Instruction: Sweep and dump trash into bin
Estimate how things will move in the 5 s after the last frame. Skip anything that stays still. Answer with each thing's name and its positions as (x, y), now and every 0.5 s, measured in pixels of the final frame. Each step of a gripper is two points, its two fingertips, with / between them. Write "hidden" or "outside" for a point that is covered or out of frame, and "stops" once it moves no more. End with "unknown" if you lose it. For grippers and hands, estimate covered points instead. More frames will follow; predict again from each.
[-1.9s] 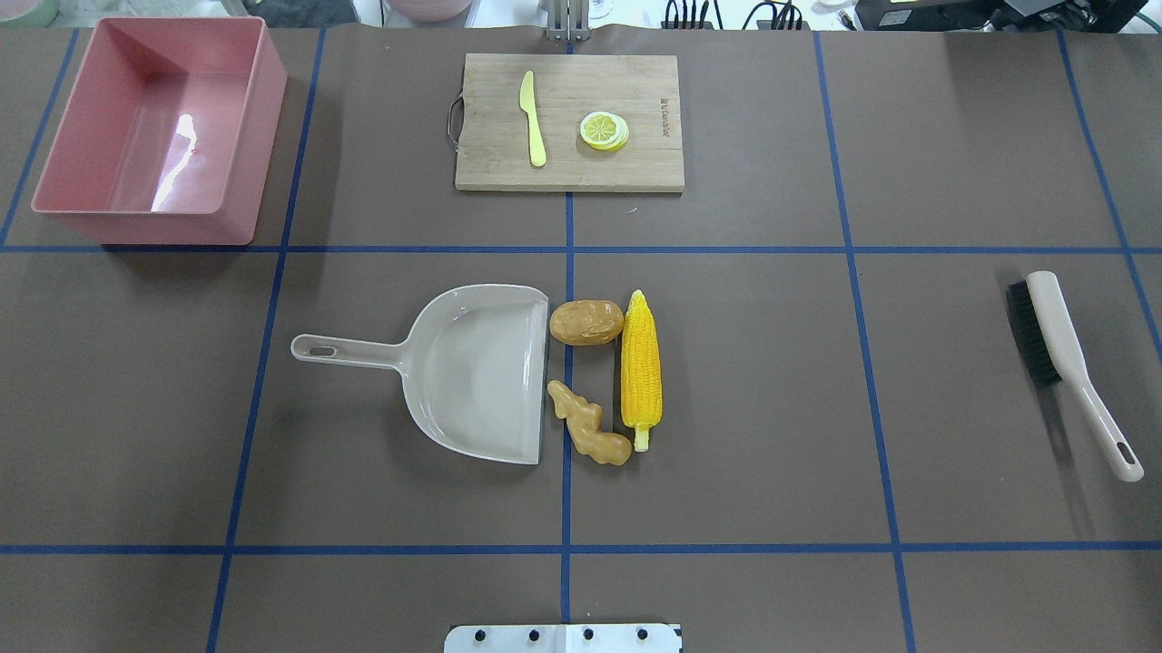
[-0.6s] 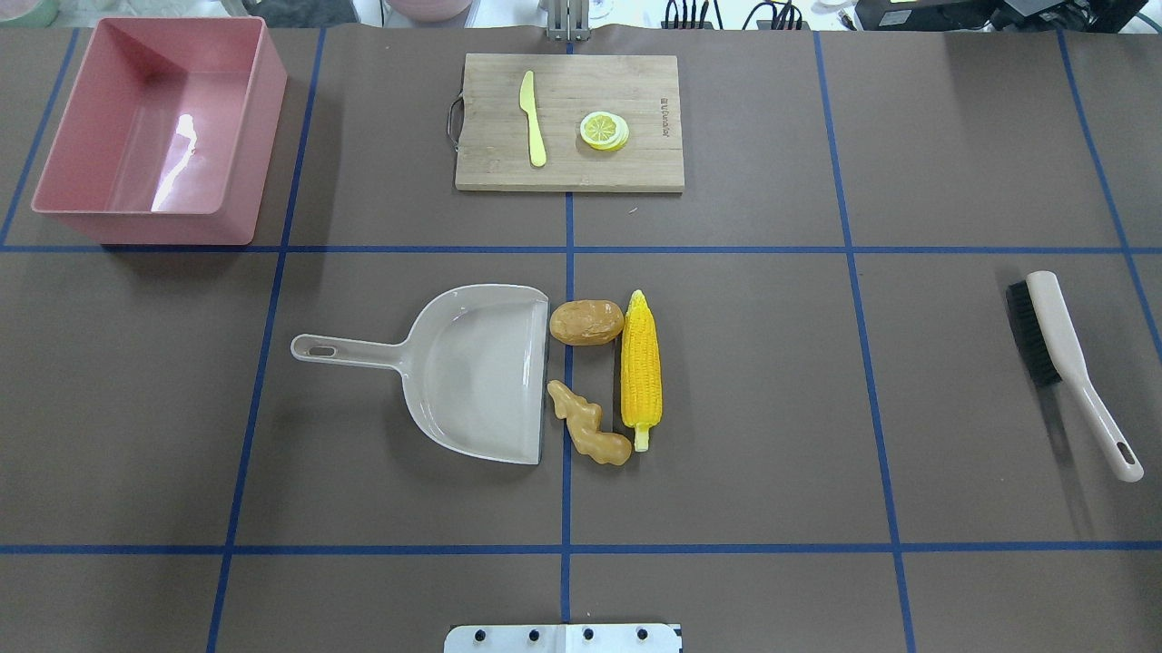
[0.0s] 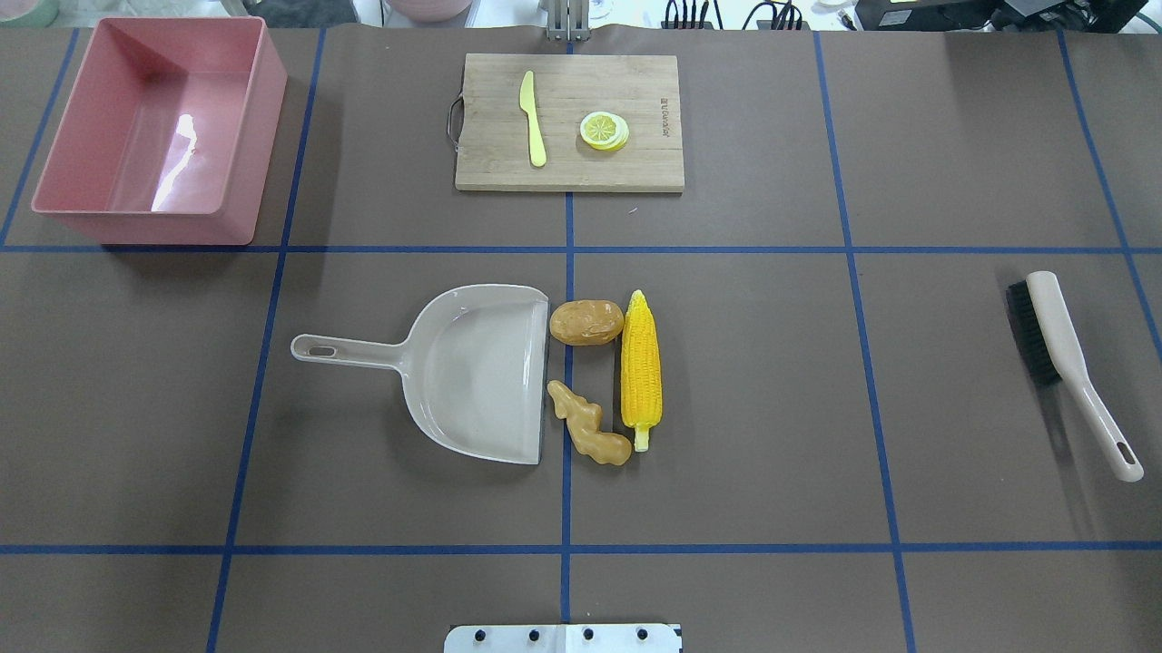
white brush with black bristles: (1069, 363) (1069, 363) (1069, 363) (1069, 363) (1069, 363) (1069, 363) (1069, 363) (1068, 361) (1063, 364) (1015, 387) (917, 438)
robot's left gripper: outside outside outside/(18, 205) (196, 152)/(228, 202) (269, 148)/(299, 212) (315, 177)/(332, 246) (305, 206)/(304, 278) (319, 244)/(307, 316) (350, 263)/(336, 334) (373, 305)/(367, 376) (368, 318)/(365, 388)
robot's right gripper: outside outside outside (1145, 400)/outside (1094, 414)/outside (1078, 430)/(1149, 427) (1069, 432)/(1131, 429) (1076, 430)/(1098, 429) (1076, 436)/(1094, 434) (1028, 463)/(1048, 463) (901, 508)/(923, 512)

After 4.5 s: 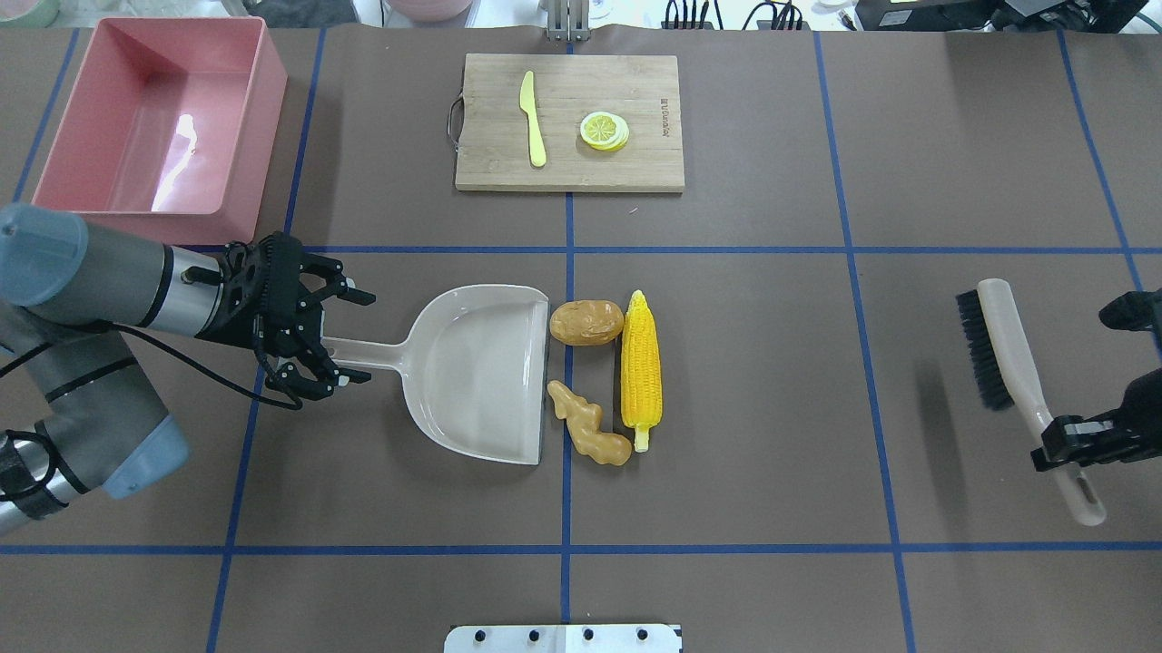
white brush with black bristles: (1019, 385) (921, 435) (823, 486) (740, 512) (688, 491) (648, 462) (619, 439) (595, 422) (572, 406) (601, 406) (640, 397)
yellow corn cob: (641, 370) (641, 370) (641, 370) (641, 370) (638, 370) (625, 367) (601, 360) (579, 356) (559, 351) (571, 350) (581, 350)
brown potato: (586, 323) (586, 323) (586, 323) (586, 323) (586, 323) (583, 320) (573, 309) (566, 295) (558, 284) (565, 287) (572, 294)
tan ginger root: (588, 424) (588, 424) (588, 424) (588, 424) (586, 424) (573, 419) (550, 414) (531, 418) (514, 421) stops
robot's left gripper: (373, 304)/(367, 375) (368, 318)/(365, 388) (381, 315)/(379, 383) (392, 324)/(388, 390) (401, 339)/(397, 405) (410, 348)/(406, 413) stops
robot's right gripper: (1033, 462)/(1053, 462) (906, 505)/(928, 508) (810, 581)/(833, 586) (723, 587)/(747, 592) (673, 565)/(696, 570) (626, 532)/(648, 537) (589, 499)/(611, 504) (564, 482)/(586, 488) (533, 474)/(555, 480) (565, 475)/(588, 482) (610, 474)/(634, 479)

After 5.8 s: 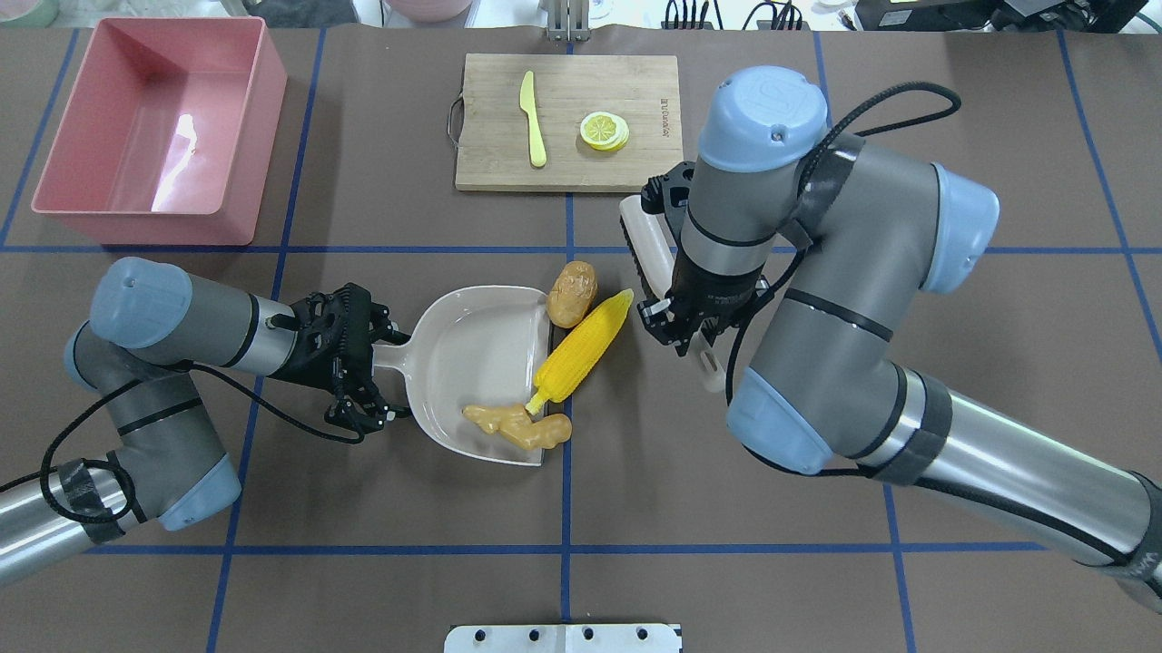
white brush with black bristles: (666, 281) (655, 245) (642, 261) (632, 286) (613, 300) (586, 318) (574, 324) (595, 342) (617, 360) (638, 378) (601, 390)
yellow corn cob: (581, 350) (581, 350) (581, 350) (581, 353) (576, 362) (573, 367) (569, 368) (569, 366) (569, 363) (569, 361) (544, 354)
brown potato: (572, 294) (572, 294) (572, 295) (571, 299) (557, 316) (535, 338) (522, 345) (521, 343) (521, 342) (520, 341) (501, 335)
robot's right gripper: (675, 356)/(696, 351) (678, 301)/(696, 293) (672, 313)/(688, 302) (662, 329)/(676, 317) (643, 349)/(657, 335) (624, 374)/(638, 360) (610, 382)/(626, 368) (659, 367)/(676, 355) (682, 382)/(702, 376) (637, 444)/(658, 442) (577, 470)/(600, 470)

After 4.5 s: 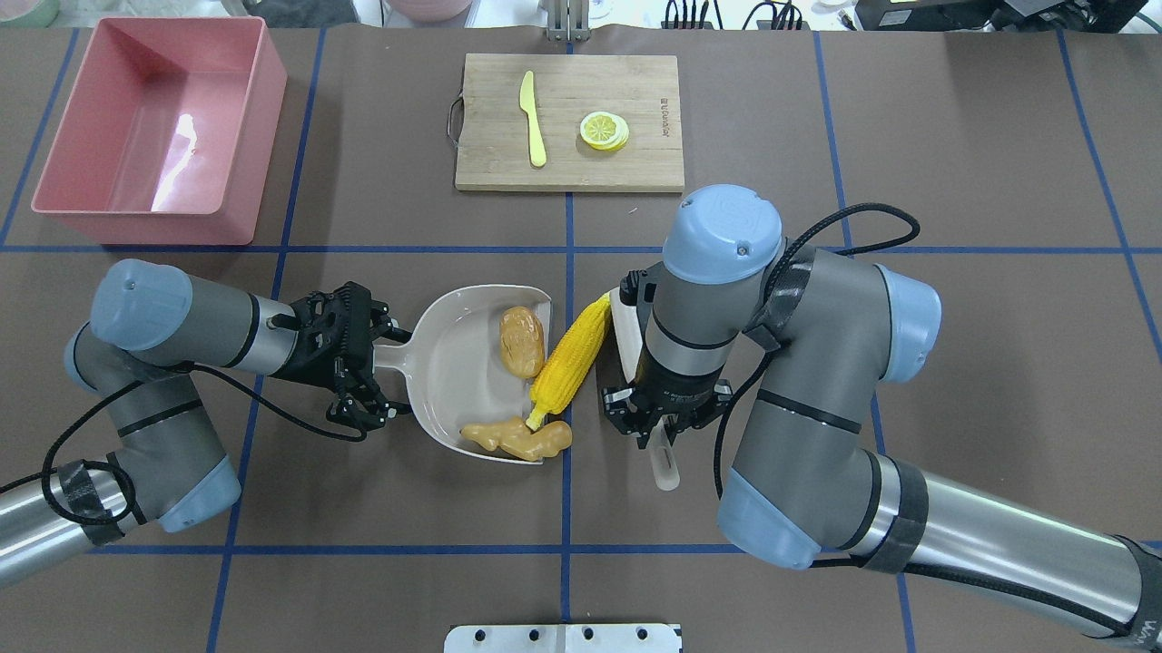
white brush with black bristles: (639, 377) (603, 390) (566, 402) (539, 412) (581, 414) (605, 460) (589, 488) (595, 447) (623, 405) (742, 364) (883, 331)
yellow corn cob: (570, 361) (545, 355) (520, 348) (499, 342) stops
brown potato: (521, 341) (502, 335) (482, 330) (465, 325) stops
tan ginger root: (517, 437) (516, 437) (514, 437) (512, 437) (516, 437) (517, 437) (509, 437) (497, 434) (487, 432) stops
robot's right gripper: (639, 442)/(660, 440) (580, 470)/(602, 470) (538, 476)/(560, 476) (517, 479)/(541, 479) (577, 479)/(600, 479) (605, 534)/(628, 532) (581, 568)/(604, 564) (556, 541)/(580, 537) (613, 485)/(636, 484) (738, 436)/(761, 436) (880, 399)/(904, 400)

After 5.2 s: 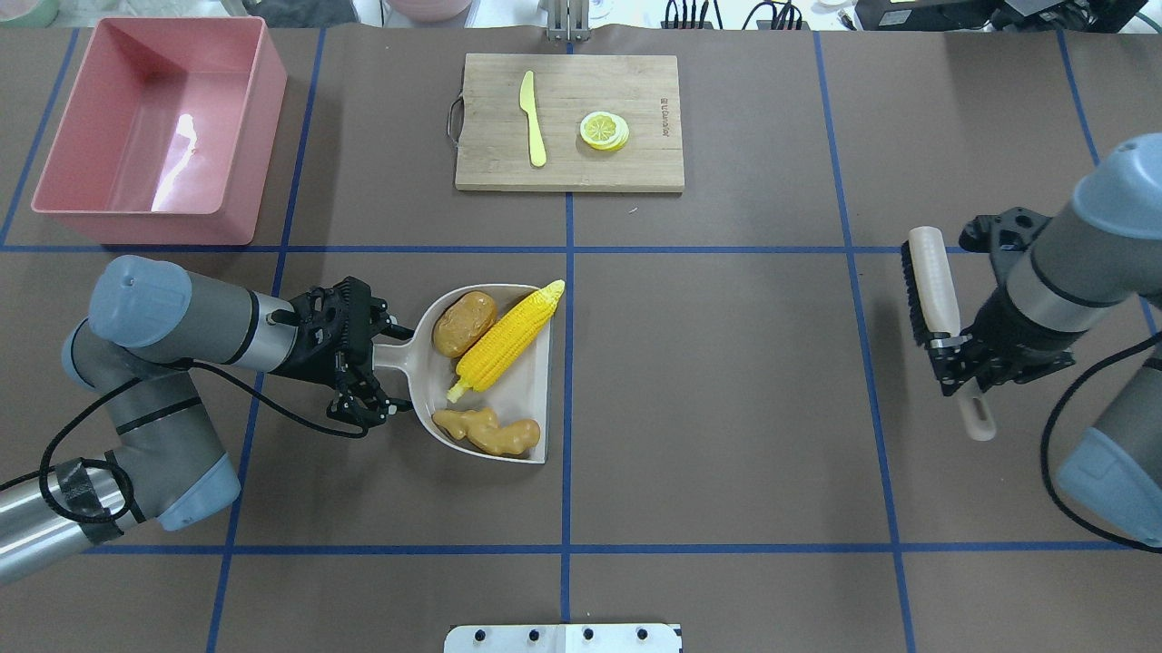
white dustpan: (457, 370) (458, 370) (462, 367) (466, 365) (465, 345) (464, 322) (437, 274) (386, 204) (335, 133) (265, 117) (193, 106)
white brush with black bristles: (942, 319) (1051, 320) (1074, 342) (1098, 364) (1102, 371) (1102, 374) (1101, 380) (1099, 390) (1097, 400) stops
yellow corn cob: (507, 339) (507, 339) (510, 337) (513, 336) (511, 313) (507, 286) (472, 236) (409, 164) (345, 92) (273, 87) (200, 90)
brown potato: (465, 325) (465, 324) (467, 323) (468, 321) (465, 301) (460, 277) (426, 235) (364, 175) (302, 116) hidden hidden
tan ginger root: (487, 432) (488, 431) (495, 428) (502, 425) (504, 406) (504, 383) (484, 321) (444, 222) (403, 123) hidden hidden
robot's left gripper: (413, 341)/(411, 406) (412, 341)/(410, 406) (412, 346)/(411, 404) (416, 363)/(416, 388) (420, 362)/(420, 385) (419, 340)/(419, 364) (391, 277)/(394, 301) (350, 222)/(359, 242) (293, 173)/(307, 184) (215, 150)/(229, 153) (156, 153)/(168, 143)
robot's right gripper: (938, 390)/(961, 391) (1054, 394)/(1076, 395) (1094, 427)/(1115, 428) (1105, 438)/(1125, 439) (1109, 442)/(1129, 443) (1107, 443)/(1126, 444) (1108, 446)/(1128, 447) (1106, 446)/(1132, 448) (1098, 445)/(1151, 448) (1147, 439)/outside outside

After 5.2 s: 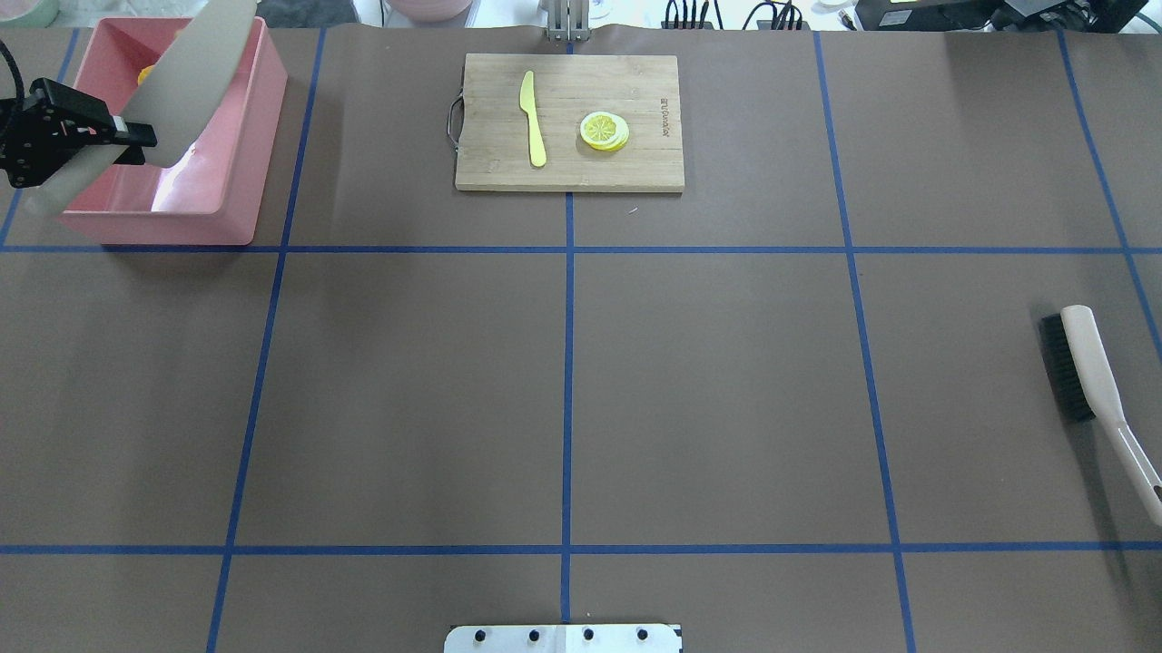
white dustpan: (163, 102) (161, 112) (162, 119) (172, 114) (223, 131) (311, 167) (387, 239) (429, 328) (441, 356) (450, 352) (454, 357)
yellow corn cob: (171, 91) (188, 130) (196, 160) (178, 160) stops
robot's left gripper: (150, 155)/(160, 140) (148, 177)/(155, 156) (130, 170)/(137, 148) (122, 158)/(130, 143) (168, 171)/(176, 176) (244, 189)/(248, 213) (328, 244)/(328, 269) (379, 318)/(375, 343) (389, 337)/(383, 360) (400, 334)/(396, 357) (402, 339)/(398, 362)

